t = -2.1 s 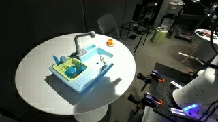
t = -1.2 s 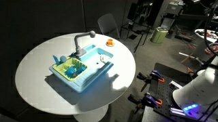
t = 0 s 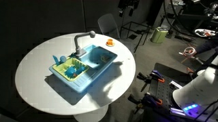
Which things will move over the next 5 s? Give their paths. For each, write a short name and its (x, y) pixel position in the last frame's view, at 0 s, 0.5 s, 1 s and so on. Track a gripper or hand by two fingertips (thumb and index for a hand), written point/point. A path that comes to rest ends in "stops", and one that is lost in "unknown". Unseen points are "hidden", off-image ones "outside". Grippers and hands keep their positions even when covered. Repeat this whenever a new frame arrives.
human hand: (188, 52)/(185, 55) (184, 56)/(181, 59) (181, 59)/(178, 62) (180, 60)/(178, 64) (194, 54)/(191, 57) (188, 56)/(184, 59) (184, 58)/(181, 61) (180, 60)/(177, 63) (177, 63)/(175, 66) (178, 64)/(176, 67) (179, 66)/(177, 68)
gripper: (130, 16)/(121, 17) (125, 20)/(117, 21) (121, 25)/(113, 26) (118, 29)/(111, 30) (118, 30)/(110, 31) (116, 29)/(108, 31) (116, 32)/(109, 34) (115, 35)/(109, 37) (114, 35)/(107, 37) (111, 36)/(104, 38) (109, 39)/(103, 41)

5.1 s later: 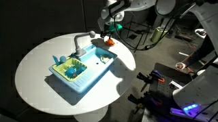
orange cup: (110, 42) (110, 42) (109, 42) (108, 41) (107, 37) (112, 37) (116, 41) (118, 47) (119, 47) (120, 48) (120, 49)
human hand: (180, 66)/(177, 68) (180, 65)/(177, 68) (180, 65)/(177, 68) (183, 62)/(180, 65) (189, 60)/(185, 63) (195, 60)/(192, 63) (200, 62)/(197, 65) (202, 63)/(199, 66) stops
gripper: (109, 39)/(103, 41) (109, 41)/(104, 42) (107, 42)/(106, 42) (106, 40)/(106, 40) (105, 37)/(105, 37) (110, 37)/(110, 37) (115, 41)/(114, 42) (117, 48)/(117, 48) (120, 48)/(120, 48) (119, 48)/(119, 48) (119, 48)/(118, 49)

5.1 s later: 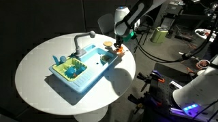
human hand: (202, 63)/(199, 66) (205, 60)/(201, 63) (207, 57)/(203, 60) outside outside outside outside outside outside (211, 54)/(209, 57) (210, 55)/(207, 58)
gripper: (120, 48)/(118, 50) (121, 46)/(116, 50) (120, 40)/(114, 45) (121, 36)/(116, 42) (124, 37)/(120, 45) (122, 45)/(120, 54) (117, 54)/(116, 65) (114, 54)/(113, 65) (114, 54)/(114, 66) (111, 63)/(110, 75) (102, 67)/(101, 79)

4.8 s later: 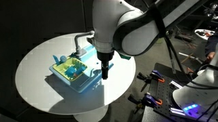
human hand: (211, 55)/(208, 59) (208, 54)/(205, 57) (208, 49)/(204, 52) (210, 52)/(206, 55) (206, 55)/(202, 58) (202, 55)/(198, 59) (198, 55)/(195, 59) (195, 56)/(191, 59) (191, 56)/(188, 59) (190, 60)/(187, 63) (190, 62)/(186, 64)
gripper: (106, 66)/(106, 78) (95, 65)/(94, 78) (90, 62)/(89, 74) (90, 64)/(89, 77) (82, 68)/(79, 81) (72, 67)/(69, 80) (66, 65)/(63, 77) (68, 62)/(65, 73) (71, 61)/(69, 70) (70, 63)/(69, 71) (71, 65)/(71, 73)

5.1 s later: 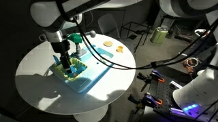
blue cup: (71, 72) (71, 72) (71, 72) (71, 72) (71, 71) (69, 70) (65, 68) (60, 64) (59, 61) (62, 60) (72, 60)
human hand: (189, 62)/(185, 64) (190, 62)/(186, 65) (190, 62)/(186, 65) (190, 62)/(186, 64) (191, 61)/(187, 64) (194, 58)/(189, 61) (197, 54)/(193, 57) (201, 50)/(198, 52) (207, 45)/(204, 48) (211, 41)/(209, 44) (214, 38)/(212, 41)
gripper: (71, 65)/(71, 72) (70, 66)/(71, 73) (70, 67)/(71, 74) (70, 69)/(71, 72) (70, 69)/(70, 69) (69, 68)/(69, 69) (63, 67)/(63, 67) (57, 64)/(57, 64) (54, 60)/(54, 61) (57, 59)/(57, 59) (67, 59)/(67, 59)

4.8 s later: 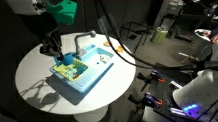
blue cup: (67, 59) (78, 60) (90, 60) (99, 57) (108, 53) (115, 48) (117, 42) (121, 40) (124, 42) (128, 43) (129, 44)
human hand: (214, 39)/(212, 41) (215, 37)/(213, 39) (216, 34)/(214, 36) (211, 33)/(209, 35) (207, 32)/(204, 34) (202, 32)/(199, 34) (198, 32)/(195, 35) (199, 34)/(196, 37) (205, 38)/(202, 41) (210, 42)/(208, 45) (215, 45)/(212, 47)
gripper: (63, 58)/(63, 59) (75, 60)/(74, 61) (87, 60)/(87, 61) (101, 59)/(101, 59) (110, 52)/(110, 52) (112, 46)/(112, 46) (116, 39)/(115, 39) (120, 38)/(119, 38) (124, 39)/(124, 40) (126, 41)/(126, 41) (126, 42)/(126, 42)

